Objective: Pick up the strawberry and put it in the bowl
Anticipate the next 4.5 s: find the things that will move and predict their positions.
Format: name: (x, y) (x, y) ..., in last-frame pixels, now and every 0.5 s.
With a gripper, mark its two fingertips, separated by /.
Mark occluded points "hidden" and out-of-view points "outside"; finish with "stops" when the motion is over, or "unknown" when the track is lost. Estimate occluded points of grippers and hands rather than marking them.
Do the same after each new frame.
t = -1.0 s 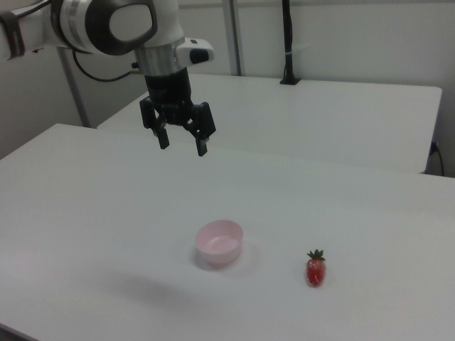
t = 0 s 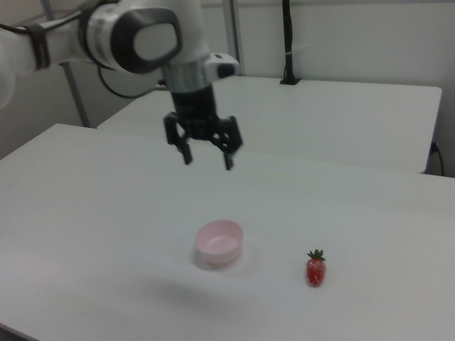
red strawberry: (316, 269) (316, 269) (316, 269) (316, 269) (318, 264) (293, 252) (255, 237) (218, 222) (217, 234) (219, 242)
gripper: (228, 168)/(191, 163) (311, 230)/(271, 229) (328, 269)/(289, 269) (335, 278)/(305, 276) (328, 272)/(311, 271) (340, 235)/(322, 235) (293, 192)/(277, 193) (225, 222)/(209, 223) (233, 219)/(200, 219) (169, 155)/(140, 148)

